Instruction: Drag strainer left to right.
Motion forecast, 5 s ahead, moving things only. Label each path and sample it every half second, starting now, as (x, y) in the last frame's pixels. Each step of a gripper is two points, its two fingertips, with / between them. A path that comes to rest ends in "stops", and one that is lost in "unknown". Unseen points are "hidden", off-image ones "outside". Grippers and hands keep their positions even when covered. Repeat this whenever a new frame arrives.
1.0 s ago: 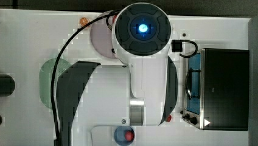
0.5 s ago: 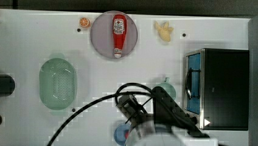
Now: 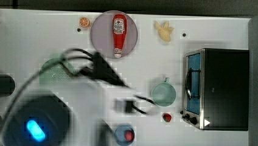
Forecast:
green oval strainer: (58, 83) (58, 83) (58, 83) (58, 83) (60, 83) (80, 83) (100, 83) (119, 84) (131, 86) (137, 87) (138, 87)
gripper: (109, 100)/(90, 77) (60, 105)/(51, 86) (50, 103)/(45, 85) (68, 93)/(68, 77) (74, 93)/(74, 77) (91, 95)/(93, 79) (110, 92)/(112, 76) (131, 96)/(133, 80) (141, 95)/(143, 79) (148, 96)/(148, 81) (148, 96)/(142, 79)

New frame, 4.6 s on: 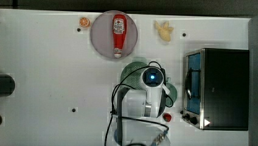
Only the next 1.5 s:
gripper: (149, 96)/(148, 80) (151, 91)/(142, 72) (162, 100)/(143, 77) (167, 103)/(145, 79)

